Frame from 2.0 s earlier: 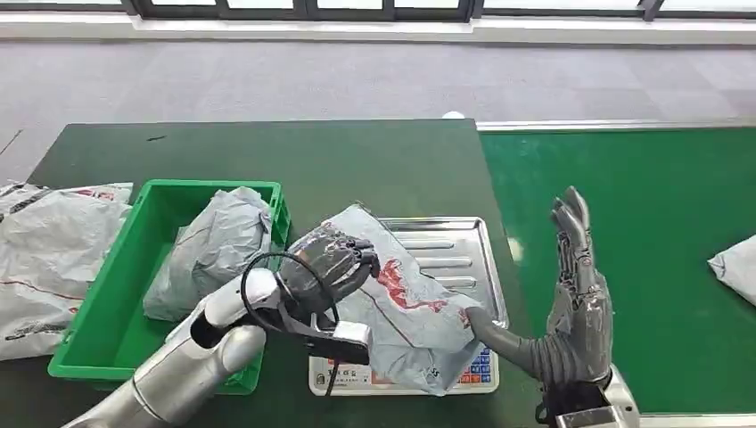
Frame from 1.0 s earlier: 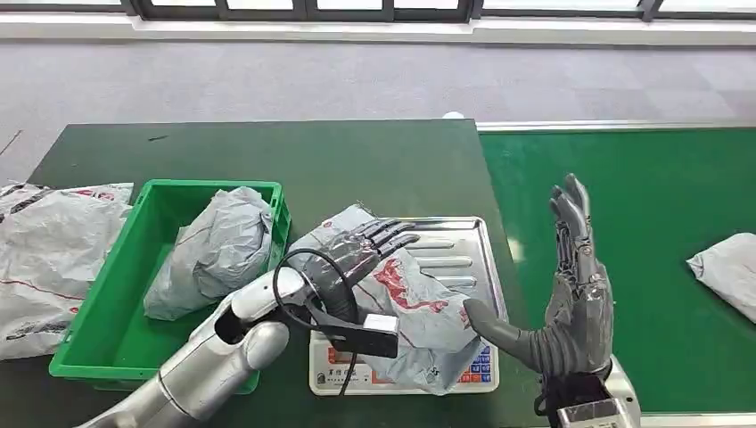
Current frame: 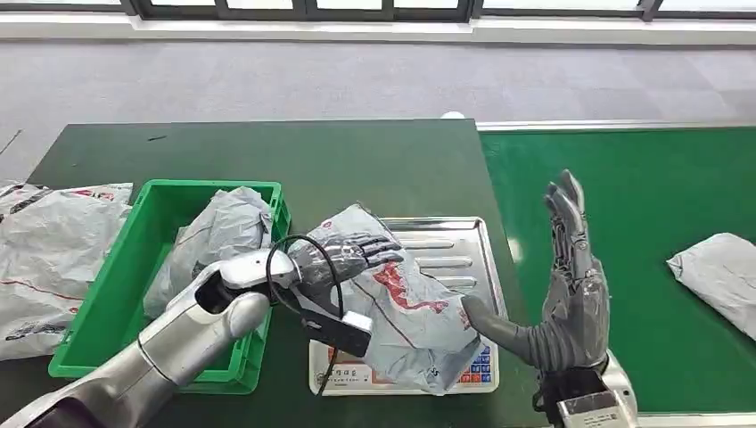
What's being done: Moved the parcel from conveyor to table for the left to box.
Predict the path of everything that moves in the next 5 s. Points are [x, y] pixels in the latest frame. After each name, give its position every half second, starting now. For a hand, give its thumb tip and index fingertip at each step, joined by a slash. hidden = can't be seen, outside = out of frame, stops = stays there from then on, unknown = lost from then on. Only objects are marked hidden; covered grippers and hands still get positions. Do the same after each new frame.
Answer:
grey parcel with red logo: [392, 300] [394, 301] [397, 301] [396, 295] [385, 277] [373, 258] [319, 201] [278, 166] [253, 173] [233, 202] [214, 231]
grey parcel with smudged red print: [723, 280] [719, 284] [715, 288] [710, 293] [706, 297] [701, 301] [696, 305] [688, 310] [681, 313] [673, 315] [666, 317]
left robot hand: [360, 305]/[402, 258] [369, 309]/[404, 269] [378, 313]/[407, 280] [381, 308]/[401, 287] [373, 285]/[389, 266] [365, 261]/[378, 245] [284, 206]/[289, 189] [232, 178]/[234, 158] [218, 182]/[216, 161] [218, 201]/[211, 180] [217, 219]/[206, 199]
right robot hand: [464, 299]/[566, 171] [463, 298]/[563, 170] [462, 296]/[559, 169] [461, 297]/[558, 171] [462, 301]/[559, 177] [463, 305]/[560, 183] [465, 309]/[564, 187] [466, 310]/[567, 189] [465, 309]/[562, 189] [462, 308]/[552, 189] [459, 306]/[543, 189]

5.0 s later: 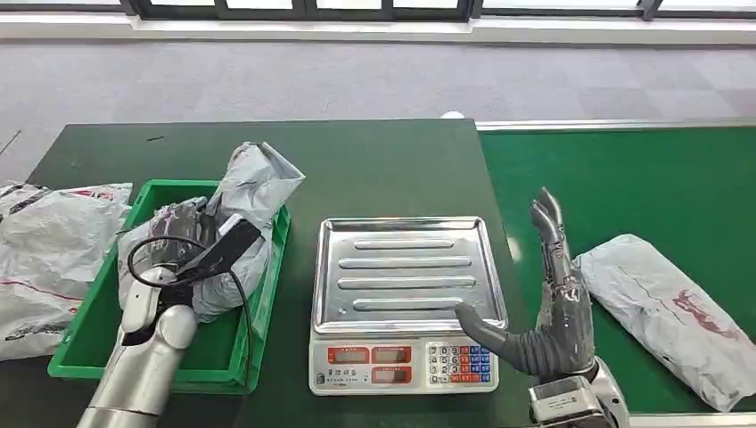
grey parcel with smudged red print: [666, 317] [659, 318] [651, 318] [637, 319] [623, 318] [610, 318] [593, 313] [580, 306] [570, 306] [558, 309] [548, 311]
left robot hand: [217, 219]/[206, 199] [211, 229]/[181, 196] [185, 253]/[129, 212] [160, 255]/[140, 210] [135, 260]/[140, 202] [119, 267]/[131, 202] [110, 276]/[121, 209] [108, 282]/[117, 214] [119, 276]/[127, 212] [139, 264]/[146, 207] [154, 257]/[160, 205]
right robot hand: [459, 306]/[543, 189] [454, 289]/[511, 184] [487, 290]/[517, 192] [516, 303]/[550, 222] [595, 348]/[640, 310] [633, 367]/[683, 338] [612, 348]/[658, 309] [588, 332]/[633, 286] [574, 331]/[611, 288] [558, 335]/[583, 299] [545, 338]/[558, 307]

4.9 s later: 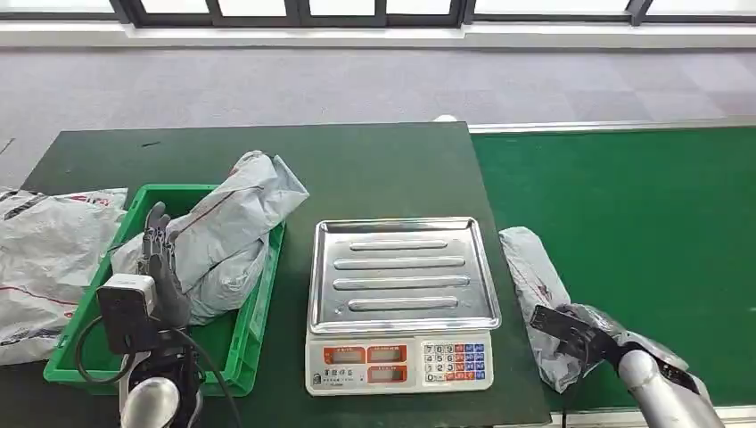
grey parcel with smudged red print: [549, 311] [547, 305] [568, 274] [602, 247] [624, 232] [536, 203] [425, 204] [361, 239] [343, 262] [351, 270] [360, 271]
left robot hand: [155, 255]/[161, 203] [130, 288]/[139, 225] [120, 292]/[129, 226] [112, 295]/[120, 227] [108, 296]/[117, 227] [129, 276]/[140, 210] [156, 254]/[170, 192] [169, 246]/[182, 187] [168, 247]/[182, 188] [162, 257]/[177, 194] [161, 266]/[179, 200]
right robot hand: [546, 338]/[560, 307] [541, 325]/[555, 292] [583, 292]/[595, 246] [631, 279]/[668, 225] [674, 281]/[746, 239] [595, 207]/[627, 170] [471, 184]/[470, 147] [369, 253]/[360, 215] [317, 308]/[308, 254] [324, 328]/[327, 250] [361, 335]/[363, 242]

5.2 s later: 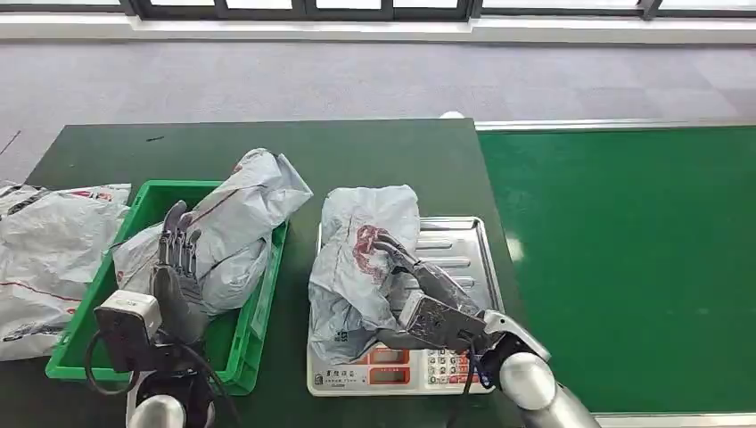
grey parcel with smudged red print: [363, 271] [372, 273] [373, 274] [373, 274] [373, 274] [372, 275] [369, 282] [373, 292] [376, 297] [385, 301] [394, 305]
left robot hand: [163, 268]/[182, 201] [200, 278]/[216, 206] [207, 290]/[237, 197] [334, 274]/[320, 187] [343, 280]/[352, 205] [349, 285]/[378, 224] [350, 294]/[379, 248] [359, 304]/[375, 274] [366, 306]/[386, 276] [372, 312]/[400, 273] [378, 318]/[415, 270]
right robot hand: [378, 335]/[374, 240] [411, 322]/[423, 232] [513, 313]/[567, 229] [595, 294]/[754, 247] [578, 271]/[738, 201] [562, 251]/[722, 164] [554, 248]/[705, 162] [550, 255]/[696, 168] [549, 268]/[691, 183] stops

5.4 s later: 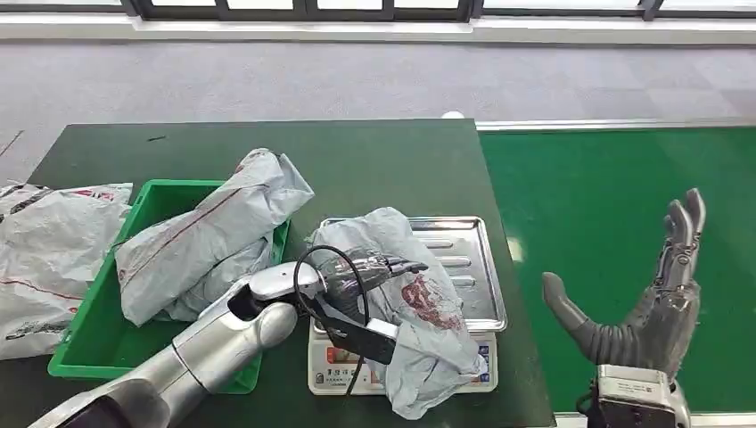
grey parcel with smudged red print: [402, 307] [403, 307] [406, 309] [407, 308] [406, 307] [395, 303] [378, 278] [370, 250] [339, 235] [212, 177] [144, 169]
left robot hand: [383, 323]/[426, 267] [385, 320]/[426, 267] [396, 330]/[434, 282] [405, 333]/[443, 294] [408, 332]/[441, 302] [402, 323]/[421, 290] [392, 298]/[399, 256] [381, 274]/[372, 222] [352, 259]/[338, 209] [239, 184]/[202, 149] [177, 166]/[138, 140]
right robot hand: [549, 275]/[695, 189] [543, 275]/[680, 185] [539, 271]/[675, 181] [538, 269]/[673, 179] [534, 268]/[666, 177] [525, 265]/[652, 169] [529, 267]/[659, 173] [535, 281]/[667, 191] [536, 283]/[670, 192] [539, 283]/[678, 192] [536, 283]/[670, 192]

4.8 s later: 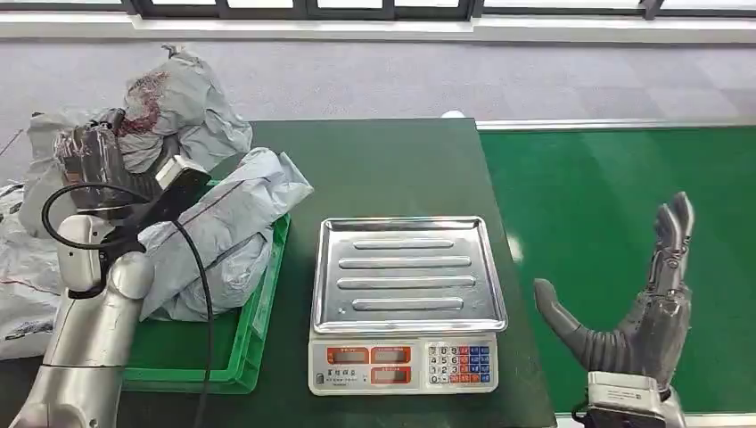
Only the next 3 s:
grey parcel with smudged red print: [136, 142] [156, 210] [157, 222] [148, 221] [142, 225] stops
left robot hand: [171, 140]/[121, 114] [187, 206]/[163, 180] [183, 218]/[157, 188] [133, 222]/[97, 163] [98, 250]/[89, 153] [110, 296]/[151, 167] [174, 355]/[248, 213]
right robot hand: [541, 283]/[683, 193] [529, 284]/[651, 192] [524, 282]/[637, 188] [529, 283]/[647, 191] [525, 289]/[640, 193] [512, 303]/[610, 196] [489, 336]/[559, 210]

